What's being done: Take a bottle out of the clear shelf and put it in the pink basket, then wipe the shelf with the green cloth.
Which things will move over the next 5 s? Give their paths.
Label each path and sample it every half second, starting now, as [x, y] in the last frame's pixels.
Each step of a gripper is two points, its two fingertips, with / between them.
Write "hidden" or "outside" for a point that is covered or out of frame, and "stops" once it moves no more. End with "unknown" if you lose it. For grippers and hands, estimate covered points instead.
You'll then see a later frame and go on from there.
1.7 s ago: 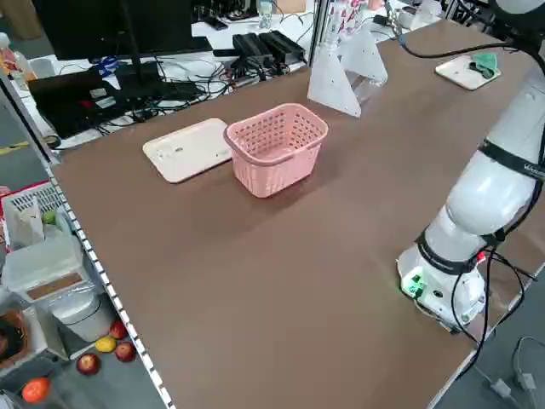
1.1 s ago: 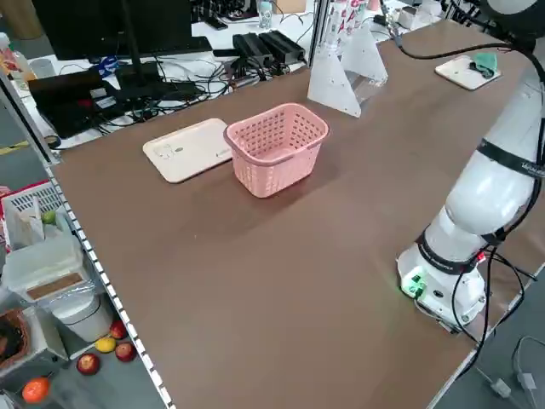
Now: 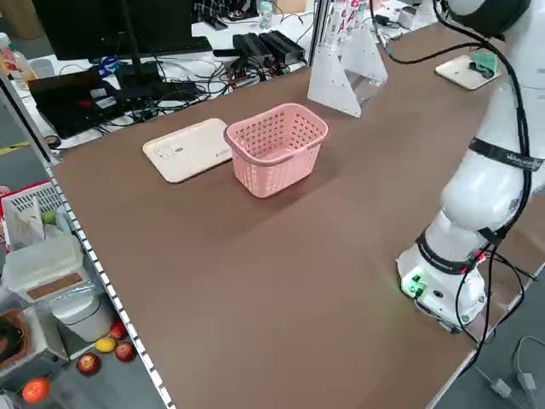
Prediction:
white bottle with pink cap: [336, 19] [336, 19] [336, 19] [336, 19] [336, 19] [336, 19] [336, 19] [336, 19] [336, 17] [330, 16] [323, 15]

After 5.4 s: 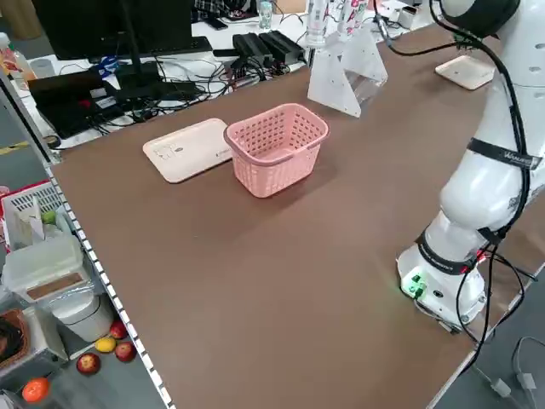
white bottle with pink cap: [318, 14] [306, 35] [295, 55] [286, 69] [281, 85] [280, 101] [279, 117] [268, 131] [266, 140] [267, 146] [268, 146]
green cloth: [466, 30] [457, 23] [449, 18] [443, 16] [434, 15] [423, 14] [418, 21] [406, 28] [394, 31] [383, 34] [375, 37]
left gripper: outside outside [291, 19]/[309, 19] [280, 33]/[299, 34] [274, 50]/[293, 51] [272, 68]/[290, 69] [270, 85]/[287, 86] [259, 100]/[276, 102] [257, 110]/[275, 112] [258, 118]/[276, 120] [259, 118]/[277, 121]
right gripper: outside outside outside outside outside outside outside [404, 6]/[408, 9] [394, 8]/[398, 11] [382, 10]/[386, 13] [375, 12]/[378, 16]

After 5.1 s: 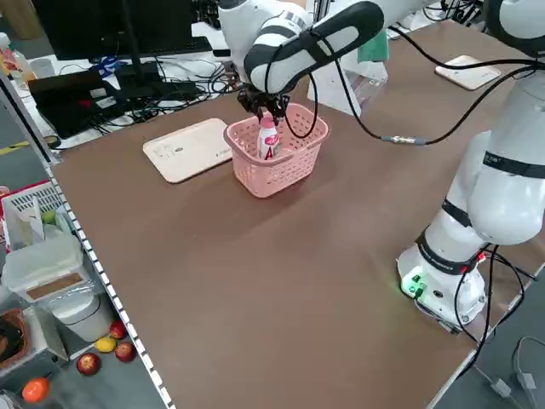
green cloth: [373, 38] [371, 39] [369, 40] [367, 41] [365, 40] [364, 39] [363, 40] [363, 41] [363, 42] [363, 38] [363, 35]
right gripper: [373, 13]/[376, 16] [371, 14]/[374, 18] [369, 15]/[372, 19] [368, 16]/[371, 20] [368, 17]/[370, 22] [367, 18]/[369, 23] [367, 20]/[368, 25] [366, 22]/[368, 27] [365, 24]/[367, 29] [365, 18]/[367, 23] [364, 13]/[366, 17]

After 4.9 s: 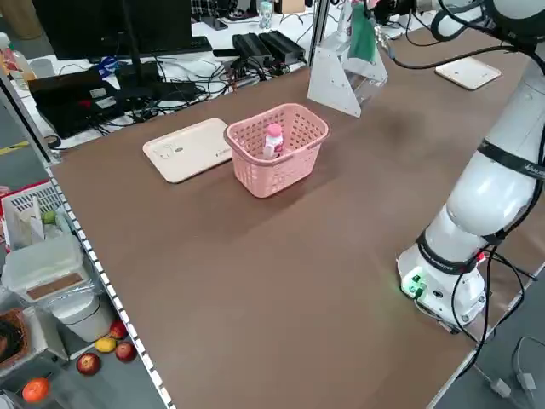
green cloth: [363, 34] [362, 38] [362, 43] [361, 46] [358, 47] [357, 48] [357, 48] [357, 50] [357, 52] [356, 50] [355, 48]
right gripper: [364, 12]/[366, 16] [363, 18]/[365, 23] [361, 25]/[363, 29] [360, 30]/[361, 34] [357, 29]/[359, 34] [356, 27]/[358, 32] [357, 24]/[359, 28] [356, 25]/[358, 29] [354, 31]/[355, 36] [354, 26]/[356, 30] [355, 21]/[357, 25]

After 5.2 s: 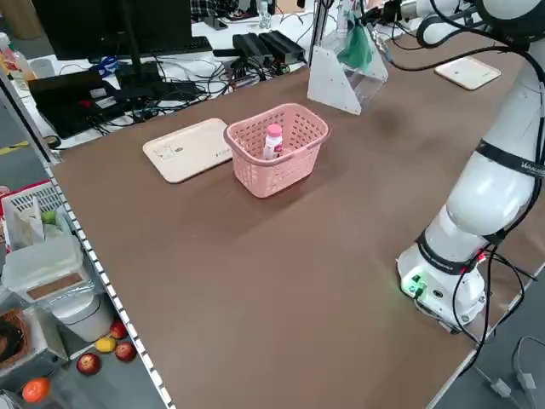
right gripper: [355, 19]/[357, 23] [355, 25]/[356, 29] [354, 32]/[356, 36] [358, 30]/[359, 34] [362, 26]/[364, 31] stops

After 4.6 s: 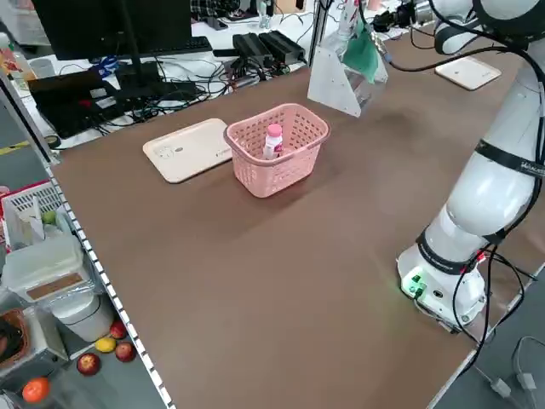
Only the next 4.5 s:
green cloth: [361, 53] [362, 52] [364, 52] [373, 60] [383, 68] [380, 69] [378, 70] [375, 73] [372, 75] [370, 78]
right gripper: [364, 25]/[365, 29] [364, 25]/[366, 29] [365, 26]/[367, 30] [377, 32]/[379, 37] [389, 39]/[392, 43] [384, 41]/[386, 45] [378, 43]/[381, 47] [375, 47]/[377, 52] [372, 52]/[374, 56] [369, 57]/[371, 61]

